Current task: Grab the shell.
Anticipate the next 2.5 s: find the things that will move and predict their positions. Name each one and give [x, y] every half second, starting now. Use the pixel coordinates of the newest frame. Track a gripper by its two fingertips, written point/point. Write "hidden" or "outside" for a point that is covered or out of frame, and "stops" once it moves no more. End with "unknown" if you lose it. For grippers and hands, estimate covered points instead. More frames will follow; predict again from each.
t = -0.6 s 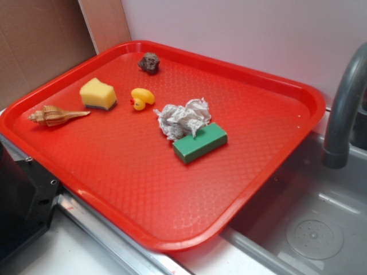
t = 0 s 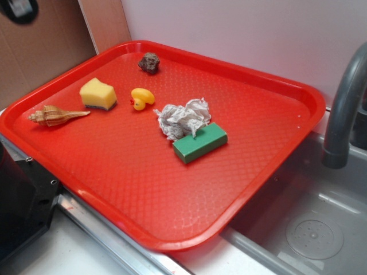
tan spiral seashell: [55, 116] [55, 116] [55, 116] [54, 96] [53, 77] [53, 61]
black robot gripper: [24, 21]/[17, 1] [48, 87]/[40, 62] [45, 113]/[38, 86] [54, 100]/[45, 78] [63, 87]/[52, 70] [70, 77]/[58, 64]

